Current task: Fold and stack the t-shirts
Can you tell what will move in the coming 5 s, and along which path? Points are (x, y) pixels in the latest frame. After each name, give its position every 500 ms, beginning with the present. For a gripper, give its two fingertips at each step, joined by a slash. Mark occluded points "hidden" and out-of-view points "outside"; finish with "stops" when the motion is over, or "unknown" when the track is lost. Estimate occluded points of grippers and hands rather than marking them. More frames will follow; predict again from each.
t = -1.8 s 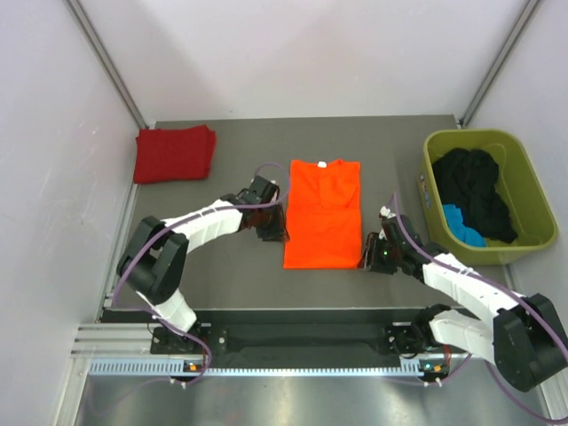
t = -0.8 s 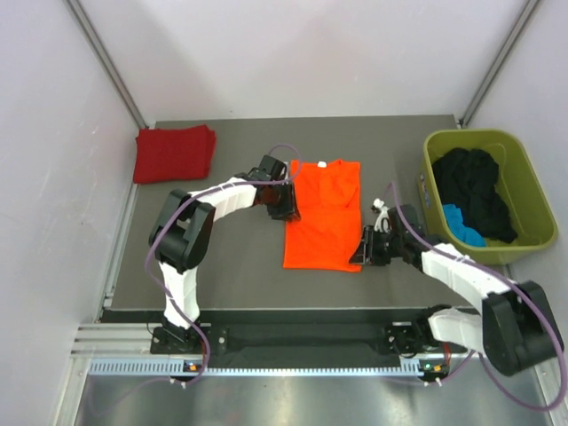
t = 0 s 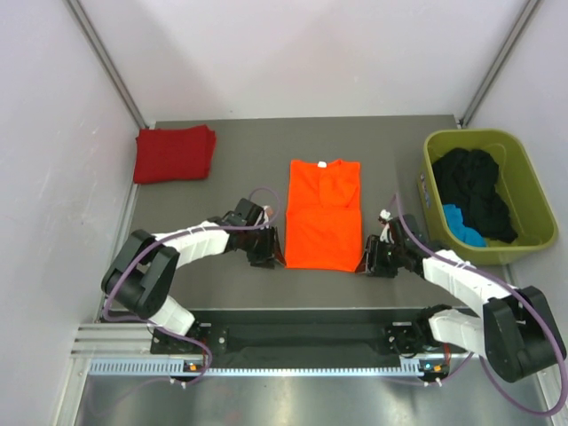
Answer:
orange t-shirt: (323, 216) (323, 216) (323, 218) (323, 222) (322, 214) (321, 201) (320, 193) (322, 185) stops
robot's left gripper: (275, 267)/(285, 265) (283, 267)/(291, 264) (287, 267)/(287, 267) (284, 271)/(284, 271) (283, 250)/(283, 250) (282, 201)/(282, 201) (288, 168)/(288, 168) (298, 153)/(298, 153) (289, 151)/(296, 146) (277, 177)/(286, 172) (279, 192)/(286, 188)
robot's right gripper: (357, 271)/(367, 273) (354, 267)/(362, 269) (360, 270)/(360, 270) (364, 273)/(364, 273) (366, 250)/(366, 250) (363, 211)/(363, 211) (359, 181)/(359, 181) (362, 173)/(362, 173) (354, 162)/(361, 165) (356, 181)/(367, 185) (349, 200)/(354, 202)

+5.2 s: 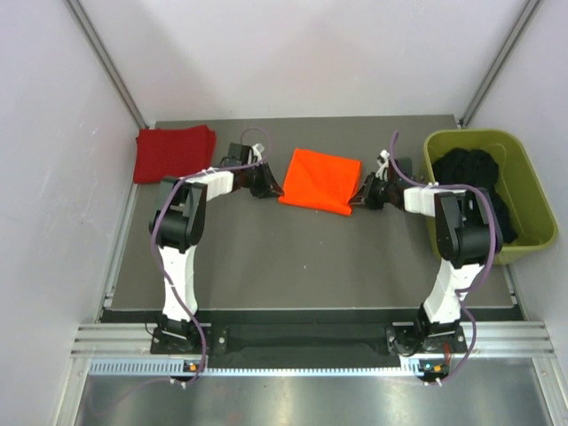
orange t-shirt: (320, 181) (315, 200) (316, 205) stops
robot's left gripper: (282, 195)/(284, 194) (280, 225)/(282, 224) (279, 197)/(286, 194) (293, 192)/(298, 189) (290, 189)/(296, 186) (289, 188)/(296, 184) (286, 180)/(294, 175) (279, 182)/(287, 178) (270, 188)/(281, 183) (273, 208)/(283, 203) (278, 204)/(287, 198)
robot's right gripper: (349, 202)/(350, 203) (349, 219)/(351, 219) (353, 215)/(356, 216) (333, 223)/(336, 224) (321, 216)/(323, 216) (331, 229)/(336, 230) (343, 209)/(358, 210) (350, 216)/(352, 216) (347, 215)/(350, 215) stops

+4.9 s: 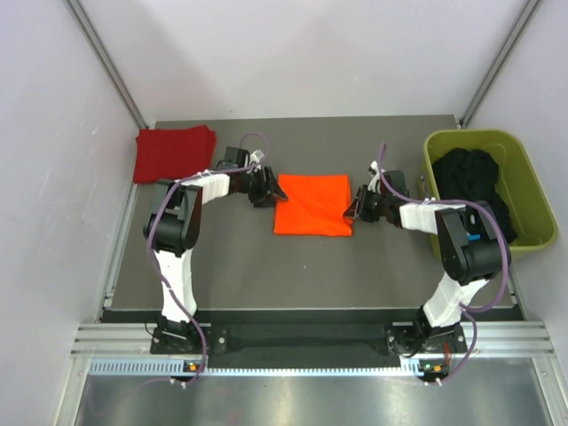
orange t-shirt: (312, 205) (312, 204) (308, 202) (281, 188) (238, 169) (198, 154) (187, 150) (177, 147) (169, 145) stops
robot's left gripper: (278, 205)/(287, 199) (280, 199)/(283, 197) (278, 199)/(278, 199) (257, 176)/(257, 176) (218, 150)/(218, 150) (174, 137)/(174, 137) (149, 121)/(149, 121) (142, 141)/(156, 141) (173, 129)/(192, 128) (193, 165)/(208, 163) (197, 138)/(214, 134)
robot's right gripper: (345, 214)/(348, 215) (344, 215)/(348, 216) (340, 208)/(354, 211) (344, 197)/(359, 199) (344, 196)/(359, 197) (343, 194)/(358, 194) (343, 196)/(357, 196) (341, 201)/(356, 203) (341, 199)/(363, 200) (349, 194)/(373, 194) (356, 195)/(382, 196)

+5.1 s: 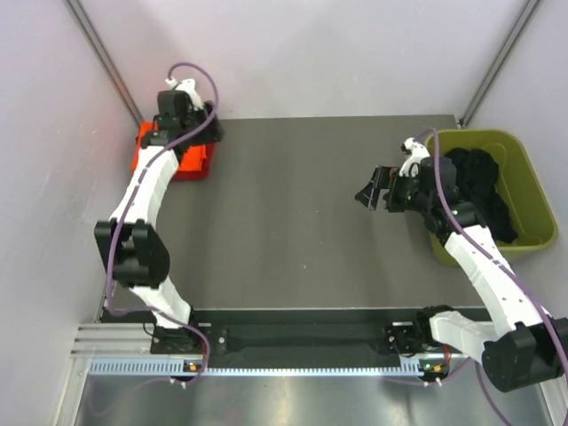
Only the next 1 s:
robot's left gripper: (209, 136)/(226, 133) (266, 188)/(288, 195) (263, 190)/(285, 197)

